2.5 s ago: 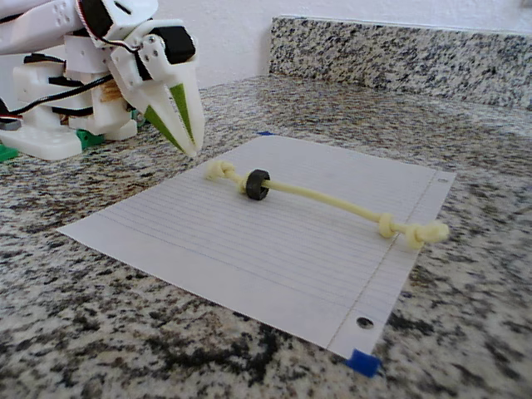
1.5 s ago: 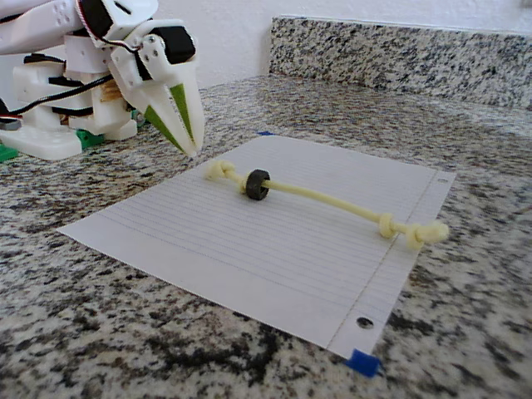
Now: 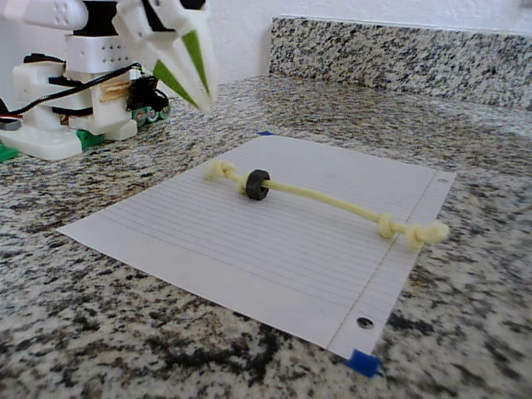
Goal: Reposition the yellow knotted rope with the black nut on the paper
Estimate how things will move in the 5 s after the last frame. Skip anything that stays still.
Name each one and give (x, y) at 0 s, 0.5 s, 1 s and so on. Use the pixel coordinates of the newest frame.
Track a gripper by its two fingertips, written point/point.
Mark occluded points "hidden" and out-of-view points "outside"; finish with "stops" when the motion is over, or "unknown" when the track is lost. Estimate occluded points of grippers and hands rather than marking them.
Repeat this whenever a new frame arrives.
yellow knotted rope: (326, 200) (326, 200) (326, 200) (325, 201) (325, 201) (303, 203) (196, 213) (89, 223) (31, 213) (47, 172) (64, 132)
black hex nut: (258, 185) (258, 185) (258, 185) (258, 185) (258, 185) (242, 179) (161, 154) (81, 128) (38, 121) (51, 142) (65, 163)
white gripper with green pads: (205, 112)/(214, 104) (211, 121)/(228, 114) (217, 130)/(242, 124) (216, 149)/(242, 142) (215, 168)/(241, 160) (204, 176)/(231, 167) (154, 136)/(178, 128) (103, 97)/(125, 90) (73, 73)/(94, 67) outside outside

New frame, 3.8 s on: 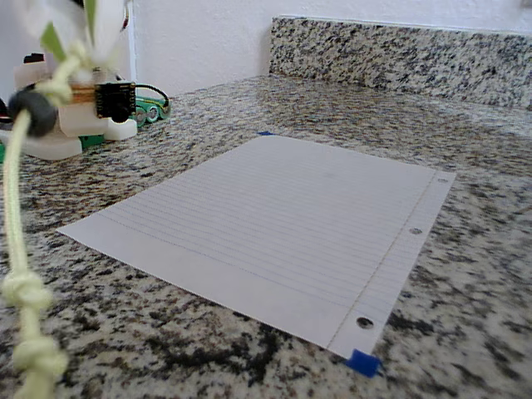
yellow knotted rope: (25, 229) (41, 188) (57, 148) (73, 108) (138, 160) (181, 191) (192, 190) (203, 190) (210, 190) stops
black hex nut: (32, 113) (46, 134) (60, 155) (73, 175) (134, 202) (177, 216) (191, 210) (204, 205) (213, 201) stops
white gripper with green pads: (73, 73)/(94, 67) outside outside outside outside (230, 118)/(247, 105) (229, 120)/(255, 100) (229, 121)/(264, 95) (217, 129)/(254, 104) (186, 147)/(217, 134) (156, 165)/(180, 164)

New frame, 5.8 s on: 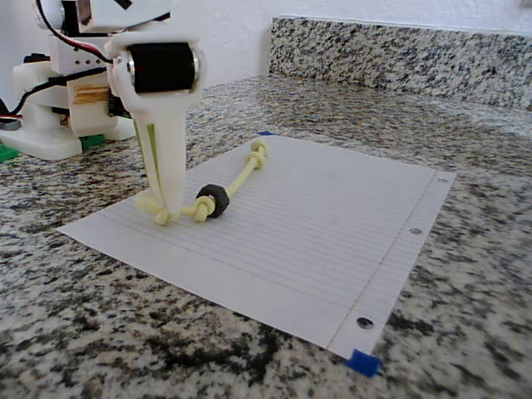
yellow knotted rope: (210, 190) (208, 190) (206, 190) (197, 178) (165, 122) (133, 67) (166, 107) (198, 147) (225, 178) (229, 175) (233, 168)
black hex nut: (213, 201) (211, 201) (209, 200) (201, 191) (167, 146) (134, 102) (162, 143) (191, 184) (215, 216) (221, 212) (226, 207)
white gripper with green pads: (165, 212)/(174, 217) (162, 214)/(171, 220) (160, 217)/(169, 224) (158, 219)/(167, 227) outside outside outside outside (243, 91)/(258, 79) (248, 94)/(256, 87) (249, 87)/(257, 80)

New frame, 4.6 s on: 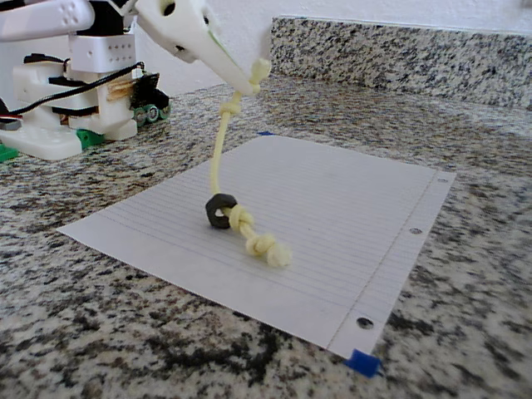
yellow knotted rope: (229, 175) (233, 166) (237, 158) (241, 150) (248, 175) (251, 185) (251, 185) (251, 185) (251, 185) (246, 182) (239, 178)
black hex nut: (222, 211) (227, 206) (232, 201) (238, 196) (241, 195) (242, 195) (242, 195) (242, 195) (242, 195) (232, 193) (219, 191)
white gripper with green pads: (249, 95)/(256, 88) (249, 85)/(257, 78) (250, 75)/(258, 68) (251, 66)/(259, 57) (252, 85)/(259, 74) (250, 99)/(258, 89) (246, 108)/(256, 103) (274, 163)/(283, 157) (280, 206)/(290, 202) (251, 211)/(261, 210) (213, 207)/(222, 208)

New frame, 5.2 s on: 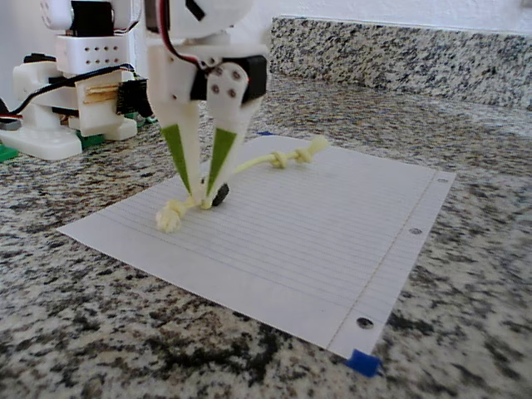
white gripper with green pads: (198, 205)/(207, 208) (217, 143)/(226, 142) (236, 81)/(245, 77) (225, 95)/(232, 90) (208, 124)/(215, 118) (202, 136)/(209, 130) (196, 148)/(203, 142) (191, 157)/(198, 151) stops

